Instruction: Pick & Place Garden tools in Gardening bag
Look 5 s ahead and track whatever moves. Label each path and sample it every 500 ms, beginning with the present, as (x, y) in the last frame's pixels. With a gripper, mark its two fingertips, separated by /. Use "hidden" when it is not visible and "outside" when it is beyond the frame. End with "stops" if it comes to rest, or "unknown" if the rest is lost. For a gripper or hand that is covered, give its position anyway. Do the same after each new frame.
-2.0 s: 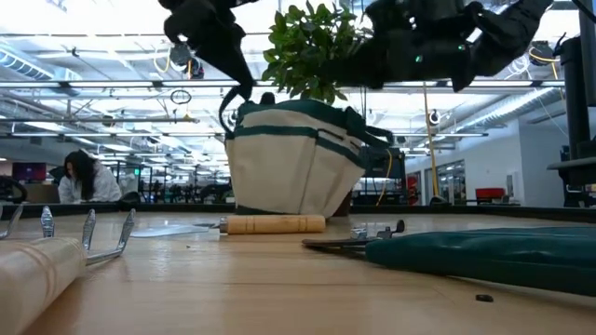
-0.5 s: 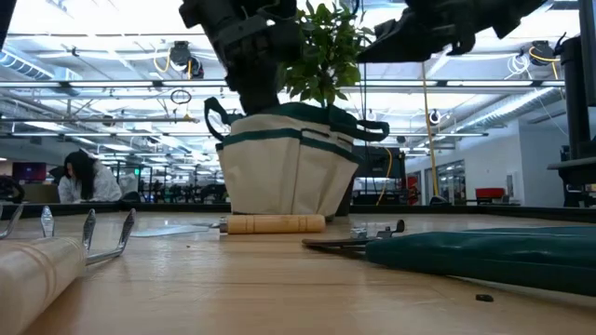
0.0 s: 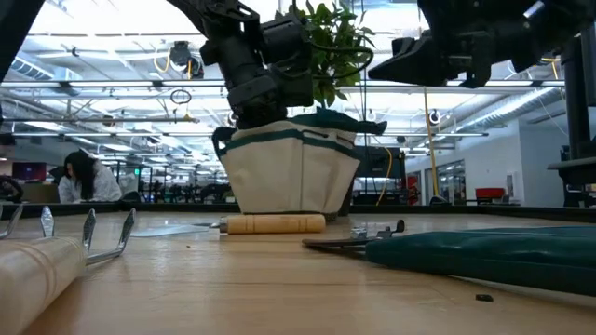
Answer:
robot's left gripper: (274, 188)/(274, 188) (284, 128)/(284, 126) (248, 62)/(243, 54) (153, 82)/(146, 77) (8, 108)/(8, 98) (72, 104)/(70, 93) (98, 96)/(91, 87) (143, 101)/(138, 94) (232, 151)/(231, 146) (249, 205)/(249, 204) (250, 211)/(250, 210)
robot's right gripper: (368, 75)/(368, 75) (369, 73)/(368, 73) (386, 57)/(375, 61) (409, 69)/(393, 77) (421, 73)/(405, 81) (402, 74)/(391, 81) (400, 106)/(390, 114) (400, 113)/(390, 121) (401, 117)/(391, 124) stops

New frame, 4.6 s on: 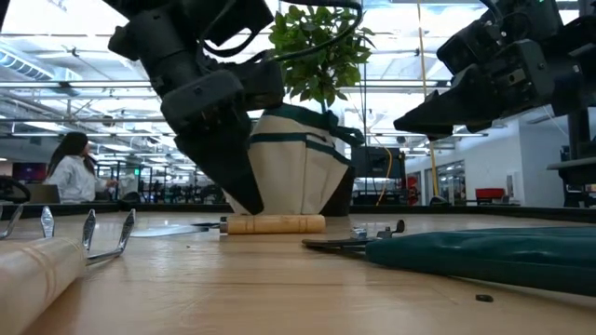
wooden-handled trowel: (235, 226) (230, 227) (225, 228) (223, 228) (230, 186) (258, 81) (296, 35) (319, 65) (319, 54) (318, 49) (320, 47)
robot's left gripper: (252, 210)/(252, 209) (247, 215)/(245, 215) (244, 219)/(240, 217) (236, 230)/(229, 230) (236, 223)/(233, 223) (266, 52)/(264, 47) (325, 20)/(324, 16) (323, 63)/(321, 59) (323, 46)/(319, 43) (328, 37)/(325, 34) (331, 29)/(328, 25)
robot's right gripper: (402, 119)/(392, 127) (402, 119)/(392, 127) (402, 119)/(392, 127) (402, 118)/(392, 125) (402, 118)/(392, 125) (402, 118)/(392, 125) (401, 118)/(392, 124) (382, 75)/(376, 79) (344, 26)/(335, 29) outside outside

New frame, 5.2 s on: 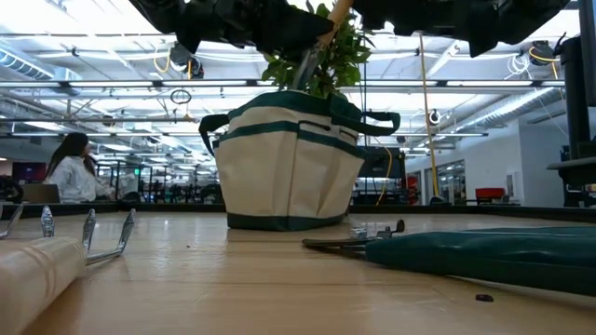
beige and green gardening bag: (290, 161) (290, 161) (290, 161) (292, 160) (293, 160) (297, 159) (300, 158) (301, 157) (305, 158) (302, 160) (296, 164)
wooden-handled trowel: (320, 47) (326, 61) (325, 73) (319, 83) (312, 93) (307, 118) (306, 139) (310, 144) (314, 145) hidden hidden
robot's left gripper: (331, 30)/(327, 25) (331, 46)/(327, 38) (304, 72)/(302, 64) (278, 79)/(268, 70) (283, 87)/(273, 80) (282, 108)/(280, 107) (294, 101)/(294, 101) (292, 105)/(292, 105) (287, 110)/(287, 110) (292, 106)/(292, 106) (289, 110)/(288, 109)
robot's right gripper: outside (340, 2)/(336, 6) (334, 26)/(332, 32) (333, 22)/(331, 29) (321, 38)/(319, 45) (311, 70)/(311, 77) (314, 92)/(314, 99) (320, 84)/(316, 101) (334, 35)/(328, 53) (311, 88)/(311, 89) (329, 116)/(329, 116)

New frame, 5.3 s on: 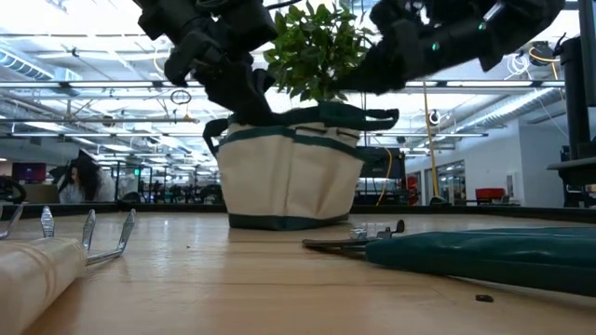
wooden-handled hand shovel: hidden hidden hidden hidden hidden hidden (402, 23) (333, 35) (318, 55) (316, 70) (315, 72)
robot's left gripper: (274, 123)/(274, 123) (277, 120)/(274, 118) (289, 80)/(286, 75) (280, 27)/(277, 20) (277, 21)/(274, 13) (278, 20)/(274, 12) (282, 21)/(279, 13) (282, 43)/(282, 39) (289, 30)/(290, 25) (284, 42)/(285, 38) (294, 27)/(295, 15)
robot's right gripper: (327, 90)/(327, 90) (352, 50)/(345, 57) (474, 55)/(430, 79) outside outside outside/(571, 196) outside (311, 2)/(312, 7) (297, 37)/(297, 41) (295, 46)/(296, 49) (295, 59)/(296, 61)

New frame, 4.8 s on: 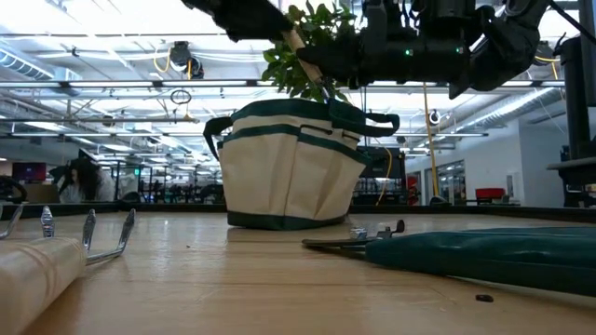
beige and green gardening bag: (292, 164) (292, 164) (293, 164) (293, 164) (294, 164) (295, 163) (293, 162) (288, 162) (279, 165) stops
wooden-handled hand shovel: (315, 74) (316, 68) (315, 68) (292, 78) (265, 92) (273, 133) (272, 145) (268, 152) (258, 155) stops
robot's left gripper: (288, 35)/(290, 26) (299, 38)/(300, 32) (305, 27)/(305, 24) (288, 21)/(288, 17) (266, 52)/(266, 50) (279, 91)/(279, 91) (275, 90)/(275, 90) (281, 103)/(277, 104) (274, 68)/(270, 70) (223, 105)/(222, 105) (228, 107)/(223, 106)
robot's right gripper: (295, 59)/(296, 62) (296, 50)/(296, 53) (296, 49)/(297, 52) (295, 47)/(297, 54) (295, 71)/(297, 79) (304, 68)/(298, 80) (314, 103)/(306, 113) (313, 100)/(305, 110) (306, 71)/(298, 83) (307, 77)/(300, 89) (307, 77)/(299, 88)

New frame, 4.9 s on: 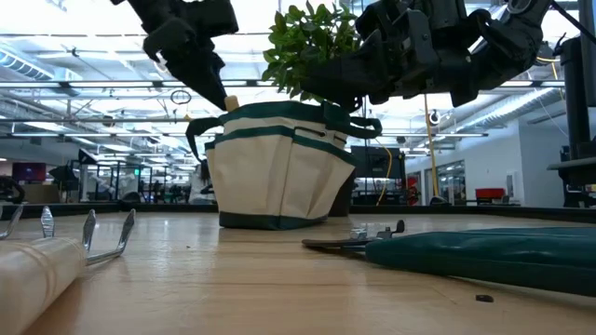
beige and green gardening bag: (279, 165) (279, 165) (272, 164) (262, 163) (253, 162) (247, 163) (241, 165) stops
wooden-handled hand shovel: (256, 155) (257, 155) (252, 154) (243, 151) (234, 151) (226, 155) (219, 159) stops
robot's left gripper: (230, 107)/(228, 106) (229, 123)/(219, 125) (227, 131)/(226, 131) (218, 114)/(217, 114) (214, 118)/(213, 119) (213, 107)/(207, 112) (209, 81)/(210, 77) (196, 94)/(196, 93) (193, 104)/(194, 104) (201, 124)/(200, 123) (211, 95)/(210, 93)
robot's right gripper: (307, 77)/(299, 88) (307, 77)/(300, 88) (308, 82)/(300, 93) (307, 80)/(300, 91) (314, 128)/(310, 134) (308, 112)/(304, 117) stops

